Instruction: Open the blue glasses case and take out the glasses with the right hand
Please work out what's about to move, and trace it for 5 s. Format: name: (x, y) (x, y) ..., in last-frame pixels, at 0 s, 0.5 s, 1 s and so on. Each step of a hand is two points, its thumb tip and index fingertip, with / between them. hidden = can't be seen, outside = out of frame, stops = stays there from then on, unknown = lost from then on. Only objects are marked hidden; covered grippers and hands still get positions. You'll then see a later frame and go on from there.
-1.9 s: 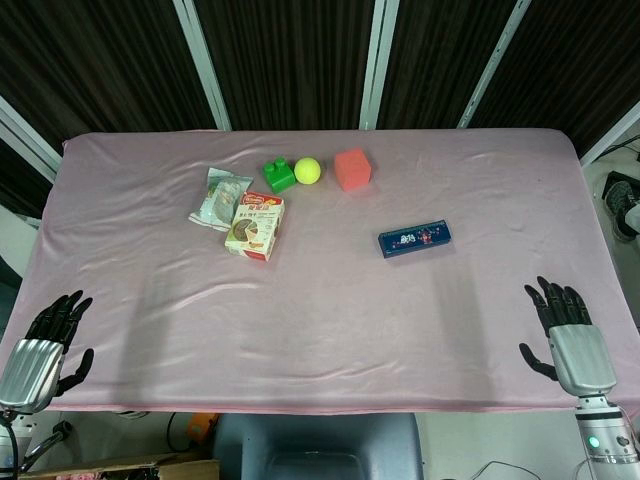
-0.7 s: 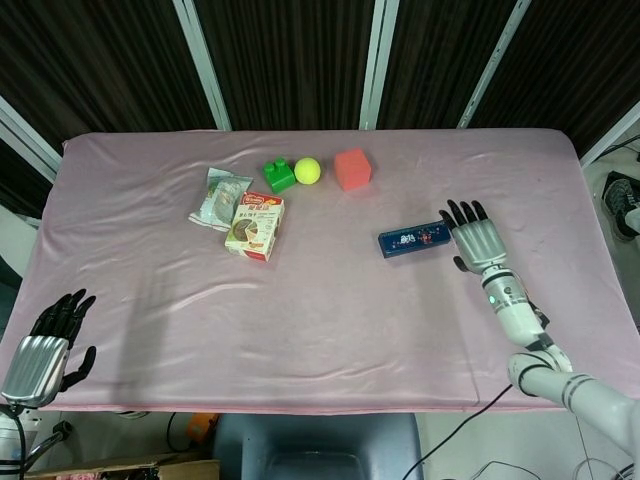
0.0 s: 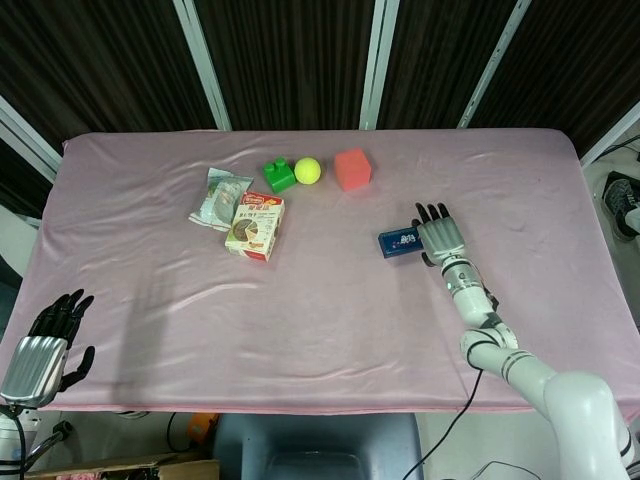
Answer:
blue glasses case: (414, 239) (404, 257) (407, 297) (412, 299) (412, 299) (412, 299) (411, 298) (409, 297) (408, 296) (402, 292) (391, 287)
right robot hand: (424, 254)/(414, 221) (415, 267)/(404, 239) (420, 303)/(405, 278) (428, 307)/(406, 272) (438, 303)/(422, 273) (437, 301)/(424, 274) (436, 300)/(423, 272) (435, 299)/(421, 271) (433, 297)/(421, 271) (426, 292)/(414, 267) (410, 283)/(399, 259)

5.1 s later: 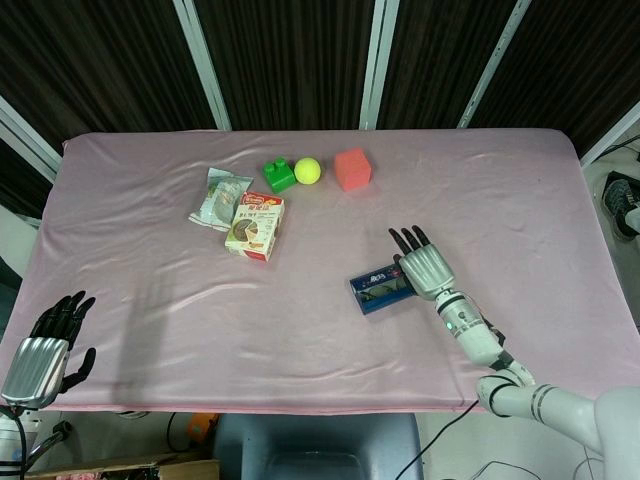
blue glasses case: (389, 286) (385, 280) (385, 280) (380, 281) (373, 288) (374, 308) (397, 323) (416, 319) (422, 312) stops
wire-frame glasses: (389, 290) (388, 295) (388, 295) (385, 296) (383, 299) (390, 308) (405, 312) (414, 303) (415, 297) stops
left robot hand: (92, 349)/(94, 298) (92, 348)/(93, 298) (94, 350)/(97, 299) (93, 351)/(95, 300) (91, 351)/(94, 300) (98, 353)/(101, 303) (106, 353)/(111, 303) (107, 351)/(112, 301) (103, 349)/(105, 299) stops
right robot hand: (407, 281)/(396, 257) (396, 255)/(384, 227) (390, 284)/(377, 261) (380, 308)/(366, 288) (373, 329)/(357, 310) (406, 352)/(384, 332) (447, 349)/(429, 329) (455, 318)/(442, 298) (438, 297)/(427, 278) (424, 291)/(414, 270) (421, 289)/(413, 272)

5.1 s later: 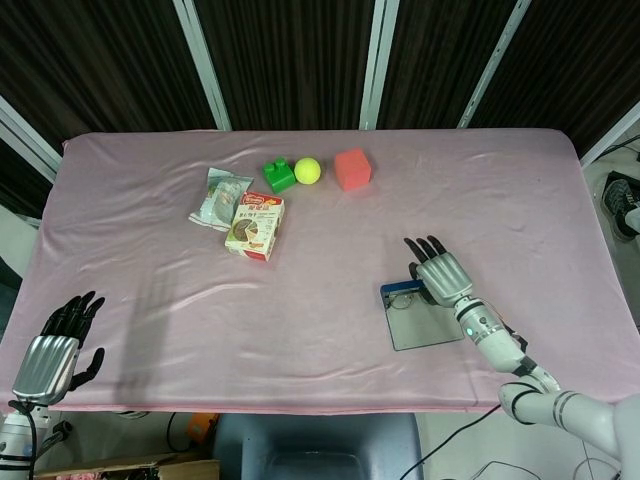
blue glasses case: (422, 312) (418, 309) (409, 303) (404, 298) (411, 277) (422, 261) (438, 253) stops
wire-frame glasses: (415, 297) (411, 295) (404, 299) (403, 313) (410, 298) (415, 298) stops
right robot hand: (421, 289)/(413, 273) (416, 286)/(410, 272) (407, 282)/(402, 269) (404, 278)/(399, 266) (413, 258)/(408, 244) (427, 243)/(420, 223) (440, 237)/(433, 212) (435, 255)/(425, 228) (429, 295)/(423, 283) (421, 297)/(417, 287) (417, 298)/(415, 290)

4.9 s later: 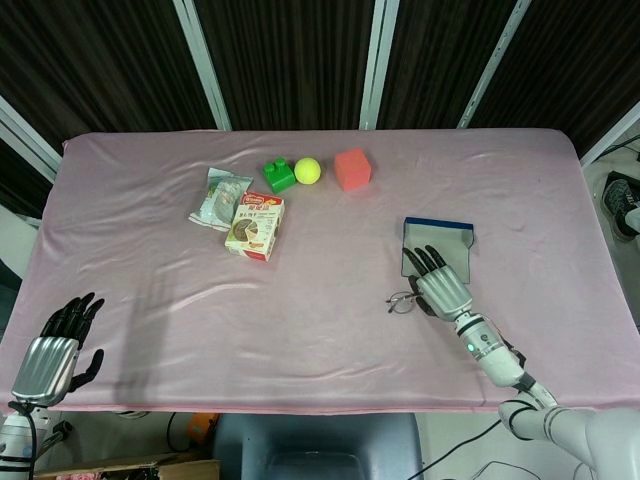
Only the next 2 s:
wire-frame glasses: (416, 299) (417, 303) (383, 302) (319, 307) (295, 308)
right robot hand: (417, 298)/(415, 290) (416, 300)/(414, 292) (383, 298)/(381, 290) (318, 302)/(315, 293) (296, 304)/(282, 281)

